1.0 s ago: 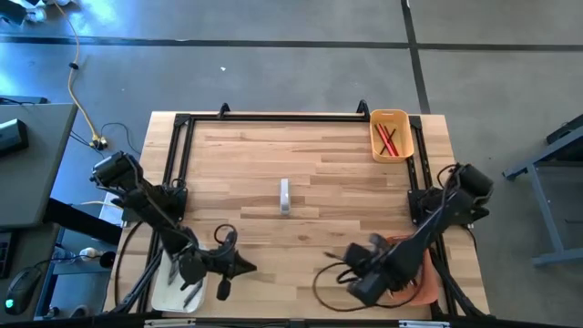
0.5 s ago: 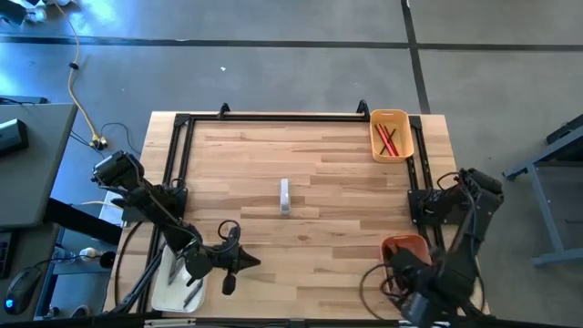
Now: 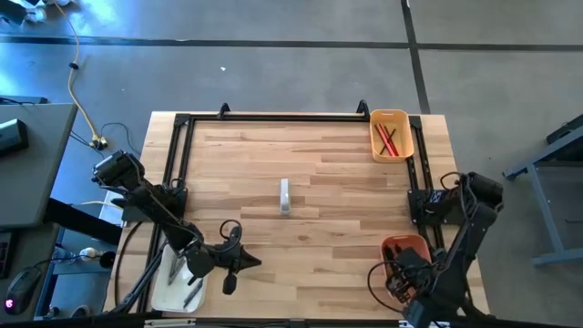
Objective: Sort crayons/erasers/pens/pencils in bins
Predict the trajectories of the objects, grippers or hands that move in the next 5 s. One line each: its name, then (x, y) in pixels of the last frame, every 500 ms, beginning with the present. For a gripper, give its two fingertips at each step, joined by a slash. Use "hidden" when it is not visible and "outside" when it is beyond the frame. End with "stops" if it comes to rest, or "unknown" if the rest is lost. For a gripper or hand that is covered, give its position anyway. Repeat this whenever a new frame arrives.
robot's left gripper: (261, 264)/(261, 264) (261, 266)/(261, 266) (266, 266)/(266, 266) (278, 257)/(278, 257) (289, 216)/(289, 216) (267, 186)/(267, 186) (249, 175)/(249, 175) (243, 168)/(243, 168) (235, 171)/(235, 171) (229, 174)/(229, 174) (229, 173)/(229, 173)
robot's right gripper: (416, 268)/(417, 267) (411, 272)/(417, 268) (392, 275)/(396, 270) (342, 246)/(342, 246) (329, 197)/(329, 197) (355, 182)/(355, 182) (366, 175)/(366, 175) (367, 171)/(367, 171) (367, 169)/(367, 169) (367, 171)/(367, 171) (368, 164)/(368, 164)

